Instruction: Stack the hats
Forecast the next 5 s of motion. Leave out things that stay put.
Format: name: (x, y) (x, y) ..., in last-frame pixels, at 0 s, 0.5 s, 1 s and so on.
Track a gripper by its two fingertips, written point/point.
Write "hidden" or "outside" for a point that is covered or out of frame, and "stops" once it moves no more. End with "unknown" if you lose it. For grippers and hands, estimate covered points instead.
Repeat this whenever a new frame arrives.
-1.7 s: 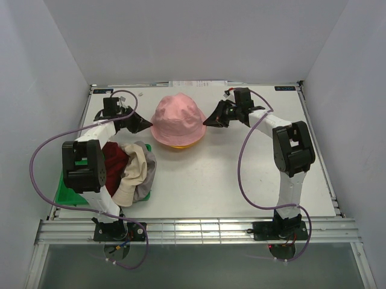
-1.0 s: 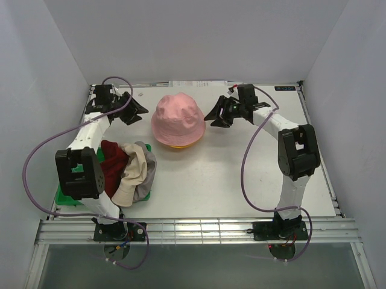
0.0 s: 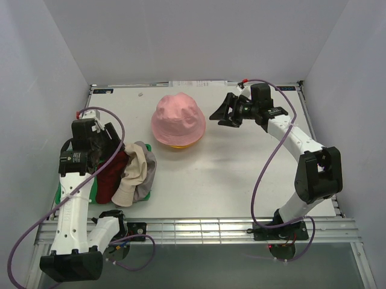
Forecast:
dark red bucket hat: (112, 170) (112, 170) (111, 171) (109, 149) (114, 108) (136, 85) (147, 77) (149, 81) (151, 84) stops
robot's left gripper: (109, 150)/(123, 144) (112, 157)/(125, 152) (116, 158)/(119, 157) (105, 125)/(105, 125) (100, 83)/(100, 83) (126, 54)/(126, 54) (139, 47)/(139, 47) (142, 55)/(142, 55) (142, 57)/(142, 57) (141, 59)/(141, 59) (140, 55)/(140, 55)
robot's right gripper: (210, 118)/(218, 123) (210, 121)/(218, 126) (210, 122)/(217, 127) (209, 118)/(216, 122) (205, 103)/(212, 107) (189, 87)/(192, 95) (172, 84)/(173, 95) (168, 83)/(168, 94) (166, 84)/(166, 95) (167, 85)/(166, 94) (165, 87)/(164, 96)

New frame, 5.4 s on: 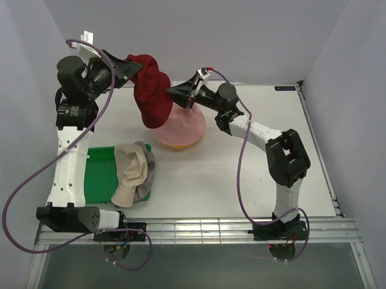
dark red bucket hat: (152, 90) (153, 102) (161, 101) (171, 105) (176, 111) (177, 113) (178, 115) stops
robot's left gripper: (141, 65)/(141, 65) (138, 78)/(138, 78) (141, 83)/(141, 83) (153, 86)/(153, 86) (161, 89)/(161, 89) (158, 96)/(165, 92) (145, 97)/(159, 87) (140, 116)/(148, 104) (148, 124)/(153, 113) (152, 126)/(155, 117) (153, 119)/(153, 119)
robot's right gripper: (165, 90)/(165, 94) (167, 102)/(167, 103) (178, 97)/(178, 98) (188, 100)/(189, 100) (196, 108)/(196, 108) (198, 112)/(198, 112) (199, 114)/(199, 114) (201, 116)/(201, 116) (201, 117)/(201, 117) stops

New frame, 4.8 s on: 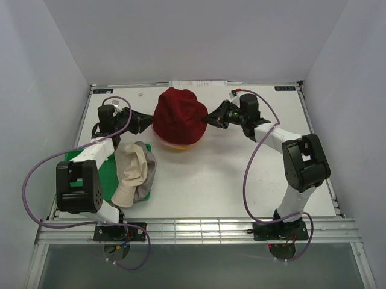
dark red bucket hat: (180, 117) (179, 117) (179, 119) (179, 121) (179, 123) (180, 124) stops
pink bucket hat: (179, 120) (179, 120) (179, 122) (179, 123) (179, 124) (180, 126) (180, 126) stops
robot's left gripper: (153, 120)/(154, 117) (152, 119)/(152, 119) (150, 126)/(150, 126) (151, 127)/(151, 127) (150, 123)/(150, 123) (147, 124)/(152, 117) (147, 125)/(154, 115) (148, 131)/(154, 122) (149, 133)/(155, 124) (155, 132)/(160, 124) (157, 127)/(157, 127)
robot's right gripper: (202, 119)/(202, 119) (203, 120)/(203, 120) (203, 119)/(203, 119) (203, 122)/(203, 122) (203, 127)/(204, 127) (202, 133)/(203, 134) (200, 130)/(205, 135) (209, 113)/(215, 120) (204, 110)/(208, 117) (203, 113)/(205, 116) (206, 124)/(206, 124)

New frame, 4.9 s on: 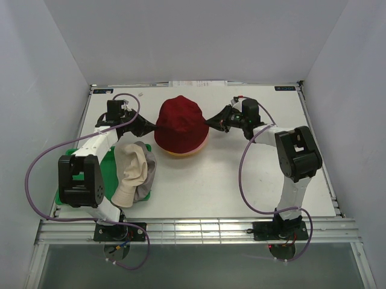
robot's left gripper: (157, 127)/(157, 127) (156, 131)/(158, 127) (152, 133)/(157, 125) (155, 135)/(159, 128) (157, 130)/(157, 130) (157, 133)/(157, 133) (156, 132)/(156, 132) (149, 133)/(153, 128) (138, 119)/(146, 111) (118, 125)/(129, 117) (128, 154)/(143, 145)
robot's right gripper: (205, 123)/(205, 123) (206, 125)/(206, 125) (206, 126)/(206, 126) (206, 129)/(206, 129) (206, 129)/(206, 129) (206, 131)/(206, 131) (206, 131)/(206, 132) (206, 134)/(208, 136) (208, 127)/(213, 132) (214, 130)/(219, 135) (212, 129)/(218, 134)

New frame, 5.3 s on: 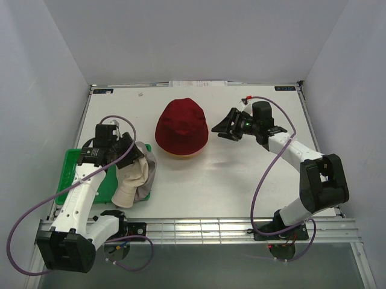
cream bucket hat: (130, 175) (119, 172) (139, 134) (159, 96) (169, 80) (169, 84) (168, 92) (173, 103) (180, 114) (184, 120) (184, 120)
robot's left gripper: (132, 161)/(142, 155) (121, 150)/(121, 150) (111, 117)/(111, 117) (147, 73)/(147, 73) (158, 64)/(158, 64) (158, 65)/(158, 65) (149, 76)/(149, 76) (151, 90)/(151, 90) (164, 100)/(164, 100) (160, 106)/(168, 101) (142, 113)/(152, 104)
robot's right gripper: (212, 130)/(218, 134) (211, 131)/(216, 136) (209, 124)/(215, 128) (202, 98)/(206, 104) (192, 84)/(192, 91) (183, 80)/(183, 84) (182, 85)/(182, 85) (189, 95)/(189, 95) (199, 105)/(199, 105) (208, 111)/(208, 111) (207, 113)/(207, 113)

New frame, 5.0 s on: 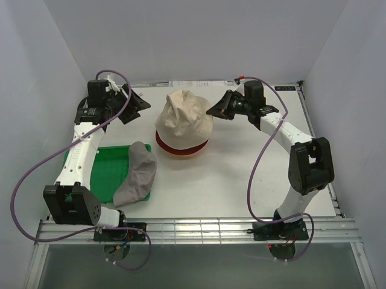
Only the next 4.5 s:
robot's left gripper: (141, 114)/(150, 105) (146, 128)/(152, 118) (151, 126)/(154, 116) (157, 127)/(159, 117) (157, 123)/(158, 118) (158, 123)/(158, 123) (156, 125)/(156, 125) stops
robot's right gripper: (207, 112)/(207, 112) (207, 112)/(207, 112) (207, 112)/(207, 112) (207, 113)/(207, 113) (207, 114)/(207, 114) (207, 115)/(207, 115) (206, 121)/(206, 121) (205, 121)/(205, 121) (204, 123)/(204, 123) (205, 124)/(205, 124)

